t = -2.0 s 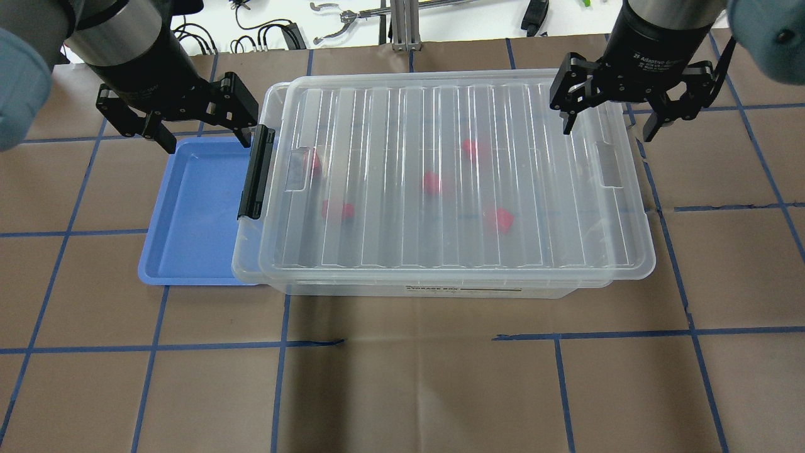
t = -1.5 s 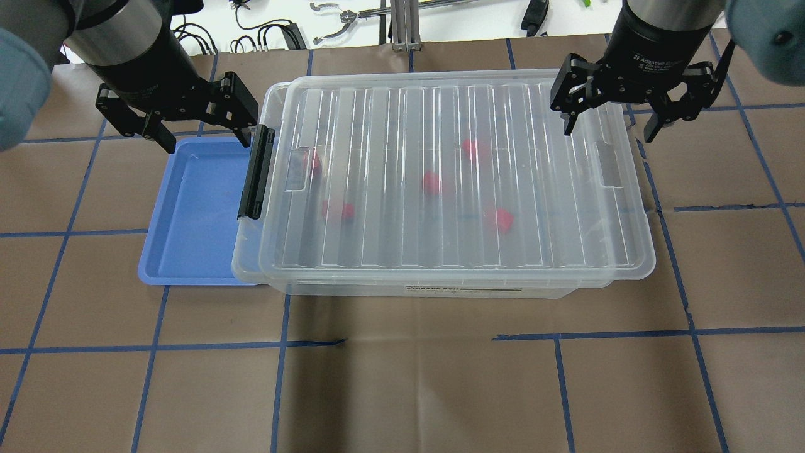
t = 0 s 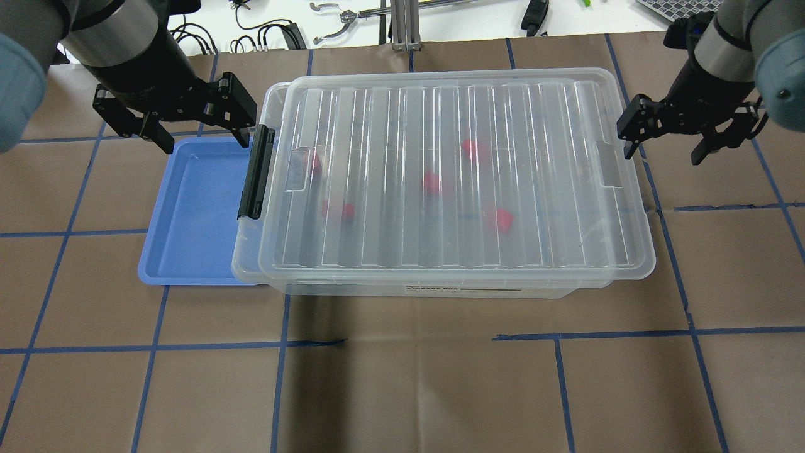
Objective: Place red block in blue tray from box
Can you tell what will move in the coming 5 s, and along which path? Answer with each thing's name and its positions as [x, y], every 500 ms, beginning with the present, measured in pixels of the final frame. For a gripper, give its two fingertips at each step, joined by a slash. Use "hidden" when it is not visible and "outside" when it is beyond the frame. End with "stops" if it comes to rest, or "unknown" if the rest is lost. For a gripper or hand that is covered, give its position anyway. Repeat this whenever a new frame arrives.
clear plastic box lid: [454, 174] [454, 174] [454, 174] [458, 174] [481, 174] [491, 172] [518, 173] [542, 174] [560, 175] [575, 176] [578, 176]
robot's left gripper: [177, 147]/[245, 141] [177, 145]/[245, 138] [177, 148]/[246, 142] [176, 146]/[245, 141] [179, 140]/[244, 150] [184, 132]/[232, 163] [184, 130]/[211, 176] [203, 123]/[212, 175] [253, 120]/[251, 172] [301, 138]/[297, 184] [317, 156]/[312, 197]
robot's right gripper: [625, 168]/[685, 173] [620, 182]/[678, 183] [625, 186]/[682, 186] [633, 189]/[690, 189] [651, 189]/[709, 190] [665, 186]/[724, 185] [687, 187]/[746, 185] [712, 189]/[772, 187] [733, 191]/[794, 189] [750, 192]/outside [762, 186]/outside

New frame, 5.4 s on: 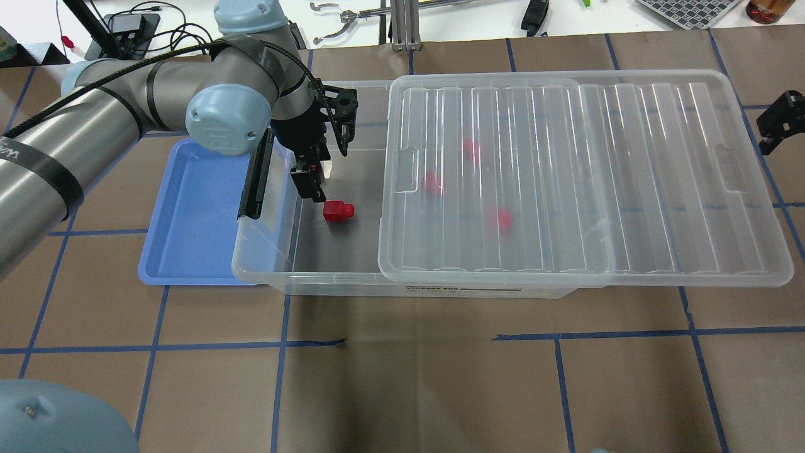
red block: [338, 210] [338, 210] [338, 210] [339, 205] [336, 191] [327, 174] [310, 160] [278, 163] [241, 174] [215, 189] [219, 208]
robot's left gripper: [324, 161]/[319, 199] [328, 174]/[325, 211] [333, 186]/[330, 222] [335, 199]/[334, 216] [333, 187]/[332, 202] [324, 173]/[323, 188] [292, 153]/[291, 170] [217, 155]/[215, 171] [194, 163]/[190, 178] [214, 185]/[210, 200] [216, 207]/[213, 221]
robot's right gripper: [765, 150]/outside [699, 103]/[774, 105] [608, 95]/[682, 100] [574, 105]/[647, 112] [563, 111]/[635, 118] [562, 117]/[634, 122] [565, 134]/[639, 139] [567, 138]/[641, 144] [630, 127]/[703, 131] [732, 130]/outside [782, 159]/outside

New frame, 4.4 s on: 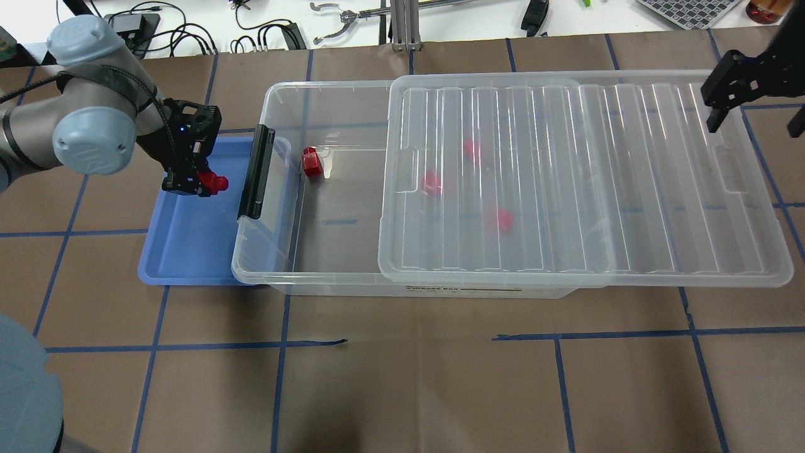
clear plastic box lid: [580, 176] [580, 176] [580, 176] [580, 176] [577, 175] [570, 175] [549, 176] [525, 175] [501, 175] [481, 176] [467, 176]
red block: [213, 182] [220, 206] [218, 214] [218, 221] stops
robot's left gripper: [209, 179]/[205, 194] [218, 203]/[215, 217] [215, 210]/[212, 226] [209, 196]/[205, 230] [194, 182]/[191, 219] [185, 161]/[188, 200] [196, 148]/[209, 187] [219, 146]/[258, 176] [232, 137]/[293, 148] [220, 129]/[286, 126] [200, 124]/[267, 117]
robot's right gripper: [709, 128]/[784, 132] [772, 148]/outside [791, 190]/outside [790, 200]/outside [776, 200]/outside [764, 199]/outside [741, 204]/[800, 212] [717, 204]/[775, 209] [693, 202]/[750, 205] [672, 203]/[729, 206] [653, 202]/[709, 206]

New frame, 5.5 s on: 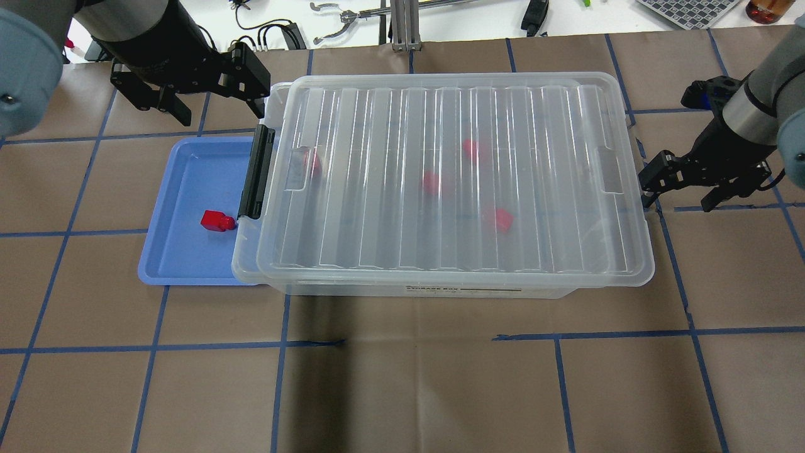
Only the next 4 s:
robot's right gripper: [646, 202]/[702, 207] [639, 203]/[695, 208] [632, 206]/[687, 212] [639, 192]/[695, 198] [635, 147]/[697, 155] [573, 112]/[641, 122] [556, 134]/[627, 142] [567, 136]/[640, 143] [568, 136]/[641, 143]

